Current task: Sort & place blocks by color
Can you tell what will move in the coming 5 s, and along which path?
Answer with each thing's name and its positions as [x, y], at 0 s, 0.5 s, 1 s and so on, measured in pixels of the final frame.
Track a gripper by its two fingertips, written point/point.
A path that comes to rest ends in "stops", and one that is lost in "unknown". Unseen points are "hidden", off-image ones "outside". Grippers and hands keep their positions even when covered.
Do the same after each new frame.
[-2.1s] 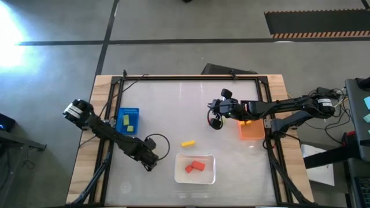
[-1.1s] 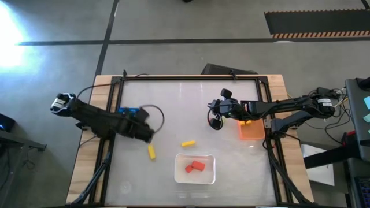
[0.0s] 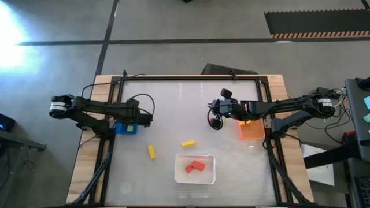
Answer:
robot's left gripper: [127, 110]/[132, 113] [127, 110]/[132, 113] [127, 111]/[132, 114] [125, 111]/[134, 114] [138, 104]/[146, 110] [166, 102]/[171, 112] [165, 100]/[170, 111] stops
robot's right gripper: [208, 106]/[208, 105] [208, 106]/[208, 105] [208, 106]/[208, 105] [208, 106]/[208, 105] [208, 110]/[209, 109] [222, 115]/[222, 115] [219, 120]/[219, 119] [211, 124]/[212, 117] [209, 123]/[211, 116] [210, 124]/[212, 118] [208, 125]/[209, 122]

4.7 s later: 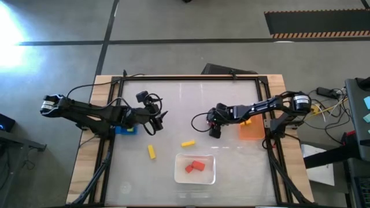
red block: [213, 122] hidden hidden [202, 146] hidden hidden hidden [207, 165] stops
robot's right gripper: [210, 125]/[211, 120] [208, 125]/[209, 121] [202, 130]/[203, 126] [199, 154]/[200, 150] [204, 166]/[204, 162] [203, 170]/[204, 165] [203, 171]/[203, 163] [208, 142]/[210, 134] [212, 130]/[213, 122] [221, 121]/[222, 115] [222, 123]/[222, 118]

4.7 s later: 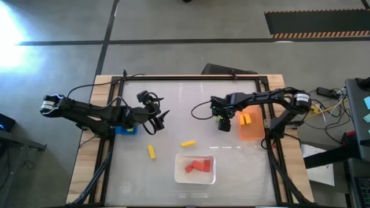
long green block: [221, 120] hidden [188, 113] [183, 117] [180, 120] [178, 119] [169, 110] [134, 118] [126, 123] [128, 124] [130, 124]
robot's left gripper: [164, 99]/[169, 110] [164, 99]/[169, 110] [168, 111]/[173, 122] [172, 113]/[176, 124] [178, 110]/[182, 122] [182, 114]/[184, 120] [173, 107]/[177, 110] [137, 109]/[141, 110] [125, 118]/[130, 119] [124, 117]/[130, 119] [129, 115]/[136, 118]
robot's right gripper: [222, 122]/[223, 116] [220, 122]/[221, 118] [199, 111]/[199, 108] [182, 121]/[182, 116] [181, 124]/[179, 120] [180, 124]/[179, 119] [183, 117]/[184, 105] [203, 110]/[206, 100] stops

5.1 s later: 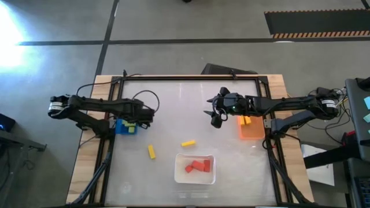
long yellow block: [151, 151] [151, 151] [151, 151] [151, 152] [157, 148] [179, 132] [190, 129] [193, 127] hidden hidden hidden
robot's left gripper: [132, 116]/[138, 119] [145, 143]/[151, 145] [149, 149]/[155, 150] [149, 151]/[154, 152] [154, 147]/[156, 149] [183, 133]/[184, 137] [192, 127]/[193, 131] [194, 126]/[194, 130] [192, 123]/[193, 134] [178, 116]/[180, 127] [173, 114]/[174, 125]
robot's right gripper: [204, 111]/[207, 102] [204, 111]/[207, 102] [205, 111]/[207, 102] [205, 111]/[207, 102] [204, 115]/[206, 106] [202, 128]/[201, 118] [194, 132]/[193, 123] [190, 131]/[189, 123] [190, 132]/[190, 128] [232, 119]/[233, 116] [250, 126]/[252, 124]

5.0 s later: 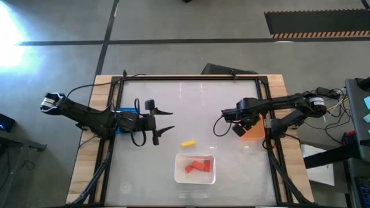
robot's right gripper: [250, 126]/[252, 124] [240, 125]/[248, 118] [203, 131]/[205, 123] [191, 138]/[192, 130] [190, 146]/[189, 138] [191, 146]/[190, 139] [190, 144]/[190, 140] [192, 140]/[192, 138] [217, 120]/[218, 119] [249, 116]/[250, 115] [247, 121]/[248, 121]

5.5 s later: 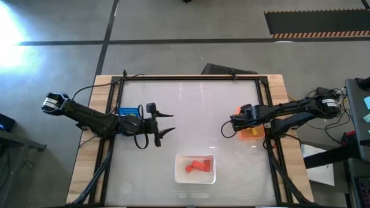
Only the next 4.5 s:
robot's left gripper: [173, 116]/[175, 127] [173, 117]/[175, 127] [173, 117]/[175, 127] [173, 128]/[173, 139] [162, 115]/[163, 121] [153, 118]/[153, 120] [149, 117]/[149, 119] stops
robot's right gripper: [245, 123]/[248, 122] [241, 121]/[246, 120] [227, 115]/[229, 113] [207, 131]/[207, 129] [212, 115]/[212, 115] [225, 115]/[225, 115] [235, 110]/[235, 110] [236, 110]/[236, 110] [233, 112]/[233, 112] [233, 112]/[233, 112]

